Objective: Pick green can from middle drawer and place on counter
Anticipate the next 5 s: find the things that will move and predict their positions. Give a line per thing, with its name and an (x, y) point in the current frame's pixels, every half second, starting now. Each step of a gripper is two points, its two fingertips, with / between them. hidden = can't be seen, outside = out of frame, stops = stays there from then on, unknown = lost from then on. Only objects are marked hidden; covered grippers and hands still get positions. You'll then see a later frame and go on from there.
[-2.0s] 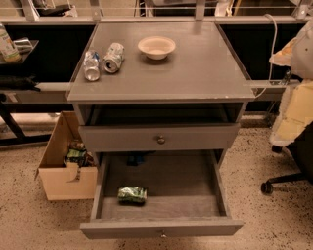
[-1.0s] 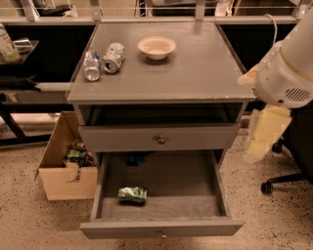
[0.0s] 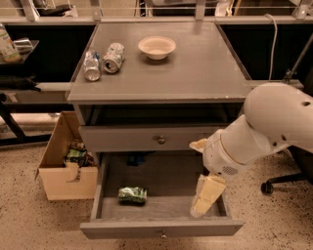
robot gripper: (195, 215)/(190, 145) (191, 215)/(186, 148) (182, 220)/(177, 155) (170, 226)/(164, 164) (156, 230)/(151, 175) (155, 230)/(150, 175) (151, 222)/(147, 171) (145, 218)/(143, 171) (141, 215)/(141, 171) (138, 212)/(139, 172) (135, 208)/(137, 178)

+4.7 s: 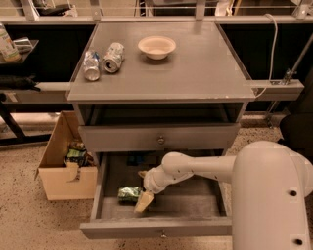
green can: (133, 195) (132, 194) (133, 192) (139, 189) (150, 182) (151, 180) (150, 170) (147, 158) (149, 151) (159, 143) (174, 129)
robot gripper: (137, 212)/(138, 173) (134, 207)/(136, 181) (135, 203)/(136, 183) (140, 198)/(141, 180) (152, 193)/(151, 172) (152, 191)/(151, 170) (152, 181)/(150, 159) (150, 169)/(147, 145) (152, 163)/(149, 138) (162, 155)/(159, 129) (176, 143)/(174, 116)

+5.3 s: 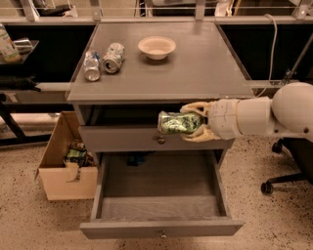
green can: (180, 123) (184, 108) (190, 90) (196, 74) (198, 66) (198, 68) (197, 71) (196, 72) (194, 75) stops
robot gripper: (182, 137)/(180, 110) (185, 121)/(186, 97) (189, 103)/(193, 80) (194, 86)/(201, 66) (195, 79)/(205, 61) (196, 80)/(207, 63) (195, 83)/(206, 68) (195, 86)/(208, 67) (193, 95)/(215, 64) (195, 93)/(216, 59) (202, 89)/(222, 45)

